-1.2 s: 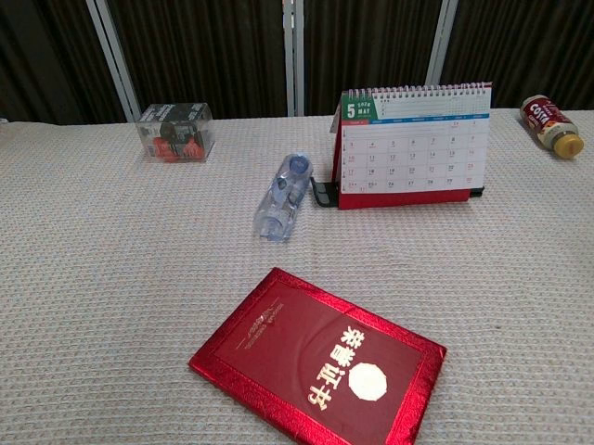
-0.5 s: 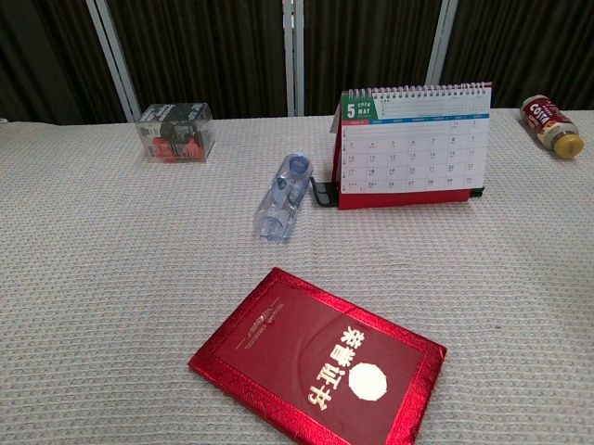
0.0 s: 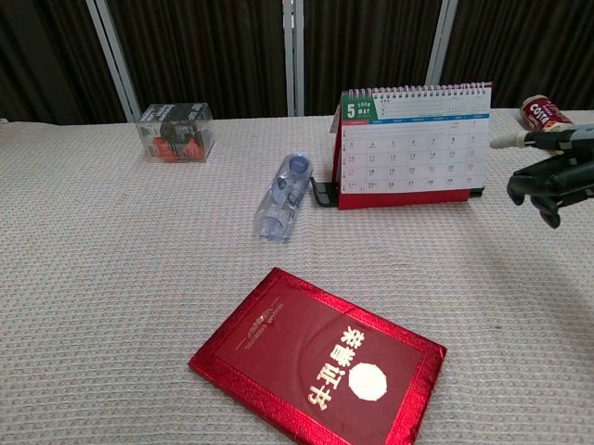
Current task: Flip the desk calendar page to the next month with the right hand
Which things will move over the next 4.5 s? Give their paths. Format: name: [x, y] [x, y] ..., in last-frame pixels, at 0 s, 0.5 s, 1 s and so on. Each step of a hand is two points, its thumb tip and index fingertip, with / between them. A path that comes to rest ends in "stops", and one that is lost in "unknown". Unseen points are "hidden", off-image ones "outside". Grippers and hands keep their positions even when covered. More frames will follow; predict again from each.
spiral-bound desk calendar: [412, 146] [412, 146] [412, 146] [412, 145] [408, 144] [400, 144] [394, 148] stops
clear plastic bottle: [283, 197] [283, 197] [283, 197] [283, 197] [282, 197] [277, 197] [270, 197] stops
black plastic holder: [396, 192] [396, 192] [396, 192] [396, 192] [395, 192] [388, 191] [381, 192] stops
right robot hand: [491, 144]/[518, 202] [471, 173]/[482, 208] [475, 176]/[482, 202] [465, 184]/[467, 203] [429, 174]/[424, 190] [391, 130]/[387, 151] [377, 57]/[374, 83] outside [444, 48]/[453, 57] [440, 52]/[447, 61]

